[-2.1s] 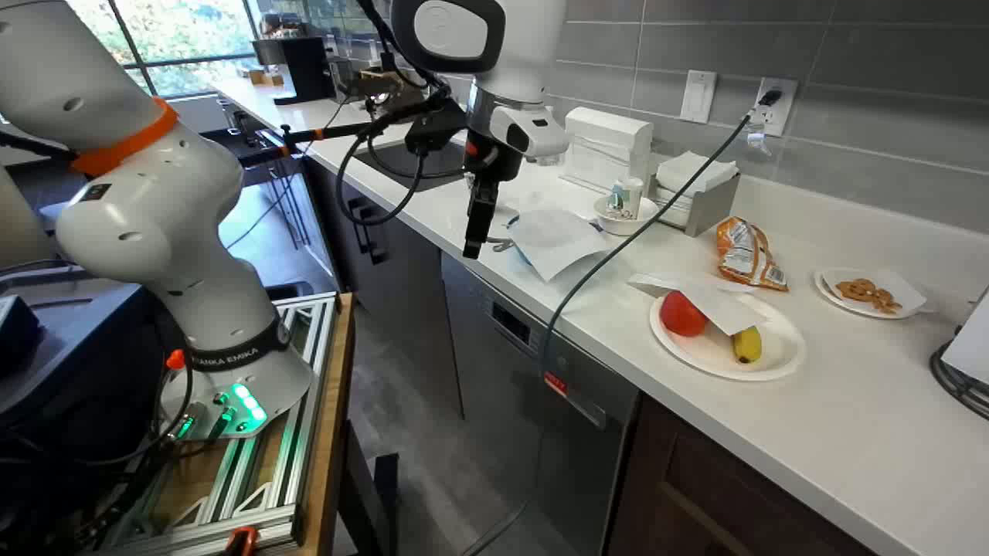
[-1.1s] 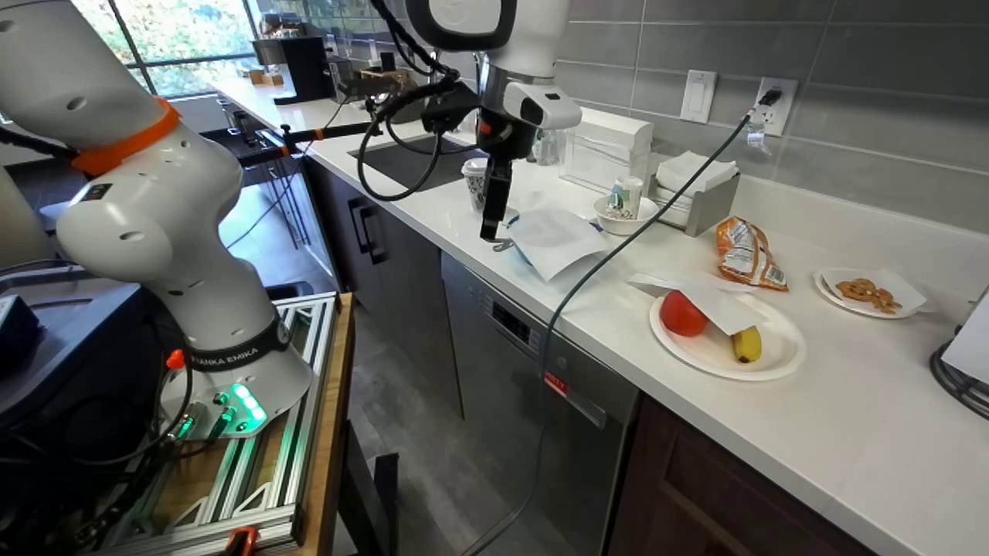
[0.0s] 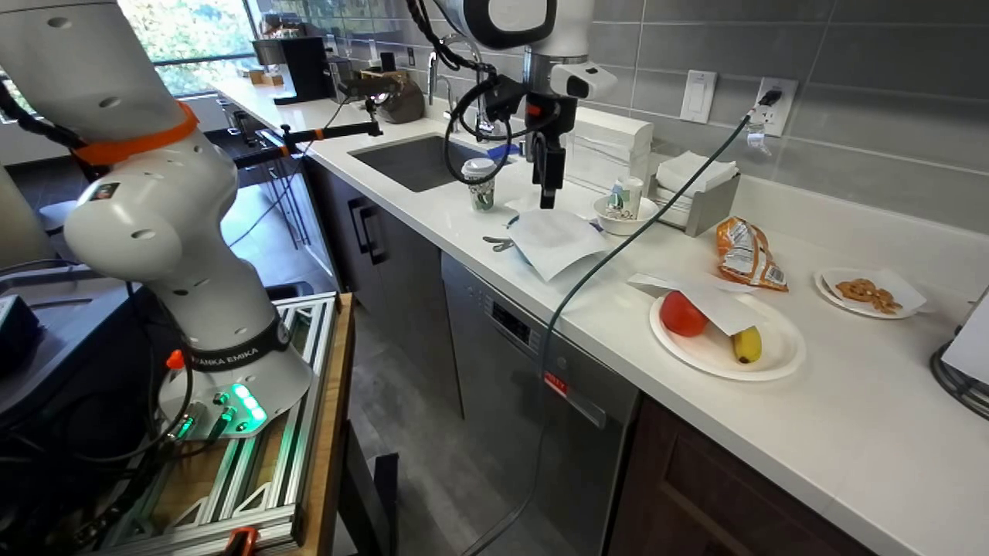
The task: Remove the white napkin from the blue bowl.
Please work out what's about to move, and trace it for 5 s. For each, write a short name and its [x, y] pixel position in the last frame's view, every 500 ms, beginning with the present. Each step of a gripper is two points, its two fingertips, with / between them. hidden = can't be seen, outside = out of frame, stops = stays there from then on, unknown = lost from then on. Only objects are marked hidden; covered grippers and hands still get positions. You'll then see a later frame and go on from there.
white napkin: [556, 241] [556, 241] [556, 241] [556, 241] [556, 241] [558, 236] [561, 222] [569, 185] [571, 142] [558, 114] [563, 117]
gripper: [547, 209]/[538, 186] [582, 232]/[564, 207] [585, 251]/[564, 226] [582, 259]/[560, 233] [578, 263]/[564, 245] [574, 250]/[571, 246] [574, 226]/[572, 224] [575, 181]/[575, 181] [571, 108]/[571, 108] [557, 87]/[557, 87] [565, 80]/[564, 80]

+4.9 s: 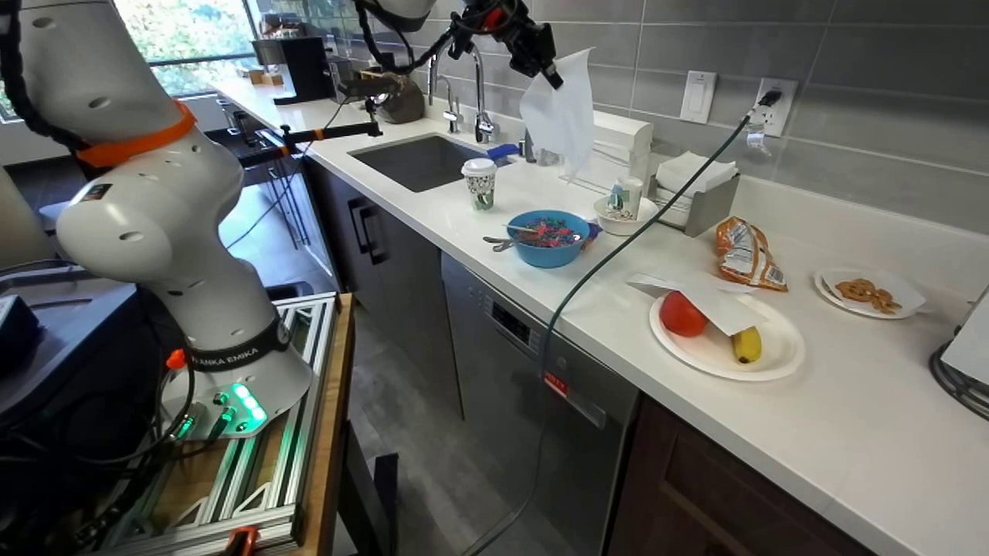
white napkin: [559, 113] [574, 128] [581, 144] [580, 153] [572, 165] [561, 181] [553, 193] stops
gripper: [561, 85]/[560, 85] [578, 89]/[578, 89] [581, 120]/[580, 120] [576, 124]/[575, 124] [573, 126]/[567, 128] [567, 94]/[545, 99] [577, 69]/[547, 79] [586, 77]/[556, 89] [557, 70]/[528, 80] [522, 81]/[496, 81] [464, 106]/[445, 104]

